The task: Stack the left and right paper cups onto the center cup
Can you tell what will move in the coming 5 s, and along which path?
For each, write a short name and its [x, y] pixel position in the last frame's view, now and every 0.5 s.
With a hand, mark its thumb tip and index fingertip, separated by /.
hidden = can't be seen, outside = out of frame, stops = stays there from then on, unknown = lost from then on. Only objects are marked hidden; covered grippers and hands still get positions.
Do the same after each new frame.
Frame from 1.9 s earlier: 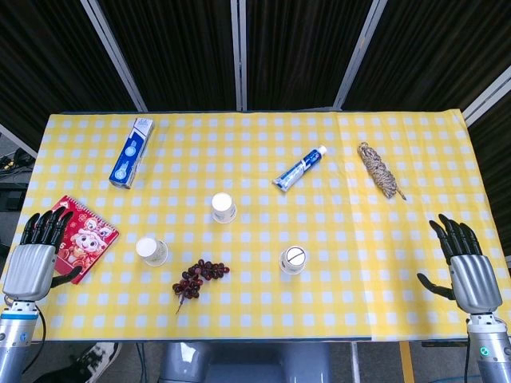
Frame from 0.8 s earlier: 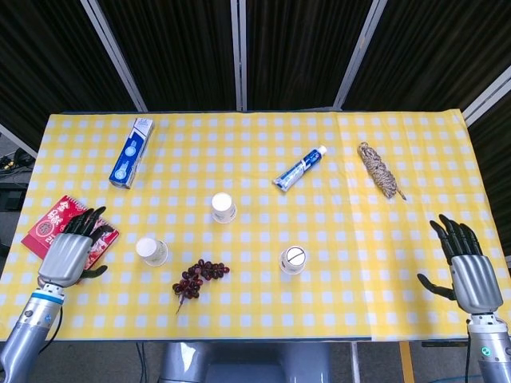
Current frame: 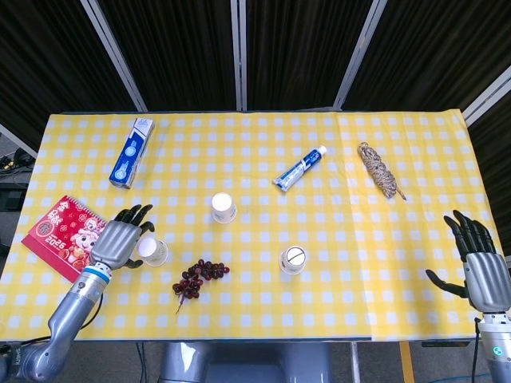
white paper cup: [152, 251] [152, 251] [160, 230] [196, 198] [214, 197] [222, 198] [222, 198] [222, 202] stops
left hand: [143, 262]/[153, 231] [148, 259]/[156, 238] [153, 238]/[161, 216] [190, 207]/[198, 185] [209, 203]/[219, 182] [219, 203]/[229, 182] [219, 203]/[230, 183] [215, 211]/[231, 175] [177, 225]/[191, 175] [117, 254]/[120, 200] [87, 269]/[83, 214]
right hand: [426, 271]/[445, 216] [430, 269]/[450, 215] [431, 267]/[452, 213] [442, 261]/[467, 208] [446, 258]/[473, 206] [447, 258]/[474, 206] [446, 259]/[473, 206] [445, 259]/[472, 207] [439, 261]/[461, 209] [410, 259]/[419, 212] [352, 263]/[346, 220]

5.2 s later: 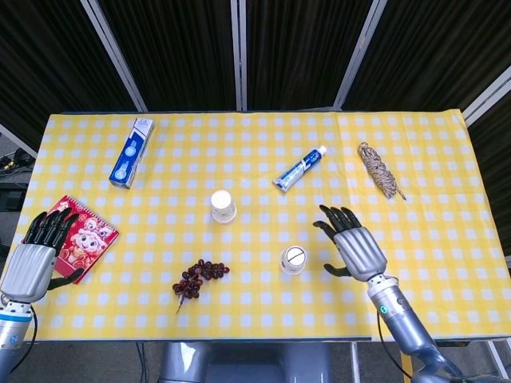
white paper cup with black line: [293, 260] [293, 260] [293, 260] [290, 255] [282, 233] [263, 206] [237, 199] [218, 198] [214, 197] [216, 194] [219, 195]
left hand: [83, 270]/[78, 215] [85, 271]/[81, 215] [86, 270]/[82, 214] [87, 269]/[82, 213] [87, 267]/[81, 211] [86, 265]/[81, 209] [85, 264]/[80, 207] [84, 262]/[79, 205] [83, 260]/[77, 203] stops
right hand: [324, 266]/[313, 224] [301, 274]/[288, 232] [302, 273]/[292, 240] [298, 265]/[293, 240] [290, 244]/[287, 219] [272, 219]/[270, 192] [246, 211]/[244, 186] [227, 208]/[225, 184] [223, 207]/[220, 184] [224, 204]/[221, 180] [227, 204]/[223, 181]

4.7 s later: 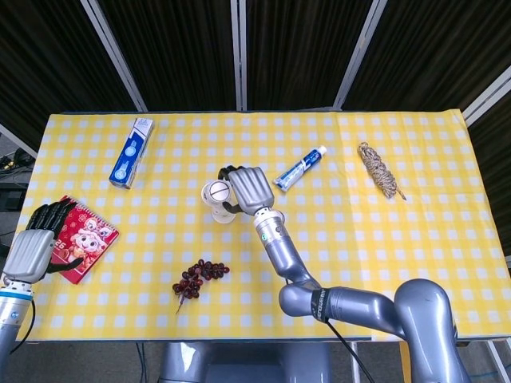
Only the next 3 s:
white paper cup with black line: [216, 193] [222, 196] [221, 197] [221, 199] [222, 202] stops
right hand: [224, 203]/[220, 179] [230, 205]/[225, 182] [229, 206]/[225, 182] [228, 208]/[224, 184] [232, 212]/[223, 174] [260, 221]/[249, 172] [308, 234]/[303, 184]

